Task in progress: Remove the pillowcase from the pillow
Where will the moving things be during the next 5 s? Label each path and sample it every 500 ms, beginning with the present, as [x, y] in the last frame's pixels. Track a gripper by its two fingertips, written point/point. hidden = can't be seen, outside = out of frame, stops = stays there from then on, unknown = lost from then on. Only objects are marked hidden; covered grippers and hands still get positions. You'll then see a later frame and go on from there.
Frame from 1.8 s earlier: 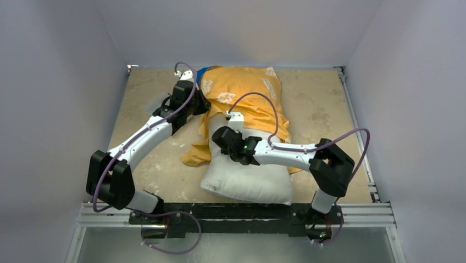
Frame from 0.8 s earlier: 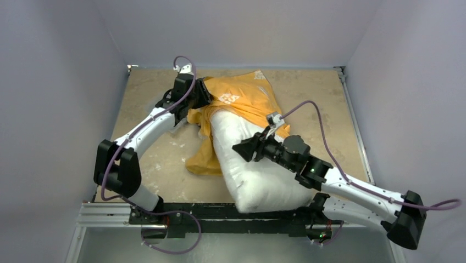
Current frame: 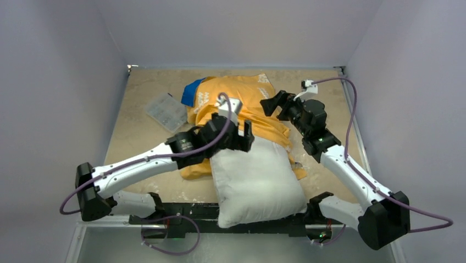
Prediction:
white pillow: [249, 155] [249, 155] [240, 154] [233, 154] [229, 155] [228, 155] [228, 155] [238, 154] [231, 148] [221, 144] [221, 147]
orange pillowcase: [236, 115] [234, 113] [233, 113] [231, 112] [230, 111] [230, 113] [231, 113] [259, 109] [265, 113] [263, 118] [265, 118]
robot's left gripper: [233, 132]/[253, 137] [246, 151]/[263, 160] [237, 155]/[238, 156] [226, 154]/[227, 155] [217, 156]/[218, 156] [216, 156]/[217, 157] [217, 156]/[218, 157] [212, 153]/[213, 154] [207, 146]/[208, 146] [200, 123]/[212, 124] [225, 135]/[243, 141]
robot's right gripper: [261, 101]/[278, 102] [259, 115]/[273, 116] [258, 118]/[267, 117] [263, 107]/[263, 107] [286, 72]/[286, 73] [270, 84]/[283, 83] [257, 113]/[258, 112] [284, 85]/[284, 85] [285, 88]/[286, 88] [269, 114]/[269, 114] [261, 119]/[261, 119]

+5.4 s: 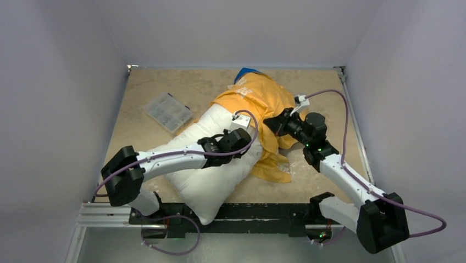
white pillow: [220, 147] [212, 147] [204, 146] [204, 146] [204, 147] [205, 147] [207, 147] [210, 146] [211, 143] [217, 131] [214, 129]
orange pillowcase: [264, 118] [261, 121] [255, 122] [254, 122] [254, 122] [258, 125] [267, 128] [274, 132] [272, 135] [270, 121] [266, 117]
robot's left gripper: [234, 145]/[235, 146] [209, 131]/[210, 131] [201, 133]/[202, 133] [204, 135]/[205, 135] [205, 137]/[207, 137] [209, 141]/[210, 142] [210, 146]/[211, 146] [208, 146]/[209, 146] [218, 131]/[219, 131] [222, 106]/[223, 107] [221, 101]/[223, 101]
robot's right gripper: [264, 119]/[265, 119] [283, 107]/[283, 107] [284, 88]/[298, 90] [278, 105]/[293, 108] [271, 97]/[287, 98] [232, 101]/[244, 99] [266, 85]/[266, 85] [269, 81]/[276, 82] [278, 89]/[290, 88] [272, 109]/[284, 108] [266, 116]/[278, 117]

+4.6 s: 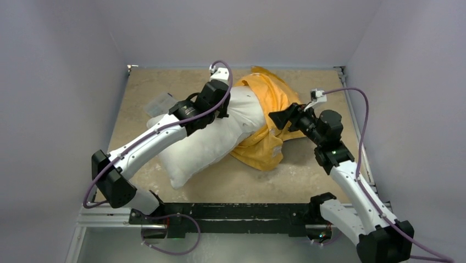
white pillow: [217, 130] [213, 129] [207, 134] [204, 144] [206, 146] [213, 154] [217, 158] [217, 158] [218, 161] [216, 164] [212, 158]
orange pillowcase: [269, 118] [265, 117] [259, 117] [258, 119] [261, 119] [267, 118] [270, 118] [269, 118] [268, 120] [267, 122] [267, 117]
robot's left gripper: [222, 105]/[223, 105] [222, 102]/[223, 102] [212, 105]/[213, 105] [192, 118]/[193, 118] [196, 120]/[198, 120] [228, 148]/[237, 155] [195, 107]/[216, 109] [208, 126]/[221, 125] [218, 130]/[219, 130] [216, 130]/[217, 130] [210, 122]/[212, 122]
robot's right gripper: [270, 113]/[282, 112] [267, 116]/[279, 118] [276, 115]/[276, 115] [288, 107]/[288, 107] [295, 100]/[300, 101] [296, 91]/[311, 92] [271, 99]/[288, 97] [258, 92]/[276, 90] [232, 93]/[250, 89] [229, 102]/[240, 99] [263, 82]/[263, 82]

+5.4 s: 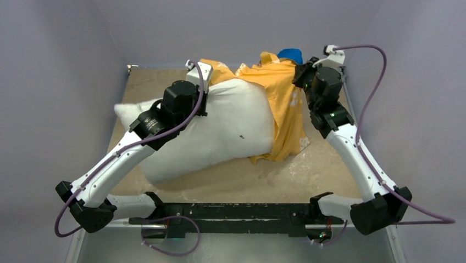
white pillow: [201, 128] [177, 134] [170, 137] [173, 137] [178, 137] [166, 131] [162, 124] [173, 125] [180, 129] stops
orange pillowcase: [272, 102] [242, 100] [229, 99] [231, 99] [244, 101] [271, 108] [302, 101] [318, 114] [317, 144] [310, 151] [307, 155]
black-handled screwdriver: hidden [266, 120] hidden hidden hidden hidden hidden hidden [294, 111] stops
robot's left gripper: [203, 94]/[205, 95] [169, 107]/[171, 107] [173, 111]/[175, 111] [180, 114]/[182, 114] [179, 116]/[181, 117] [161, 117]/[162, 117] [154, 112]/[156, 112] [180, 101]/[181, 101] [159, 113]/[183, 109] [110, 127]/[136, 120] [85, 141]/[110, 133]
robot's right gripper: [300, 65]/[300, 65] [313, 68]/[315, 69] [231, 82]/[249, 78] [226, 92]/[234, 92] [259, 84]/[259, 84] [308, 73]/[308, 73] [333, 62]/[334, 62] [373, 63]/[373, 63] [329, 104]/[331, 106] [352, 102]/[368, 110] [391, 135]/[414, 136]

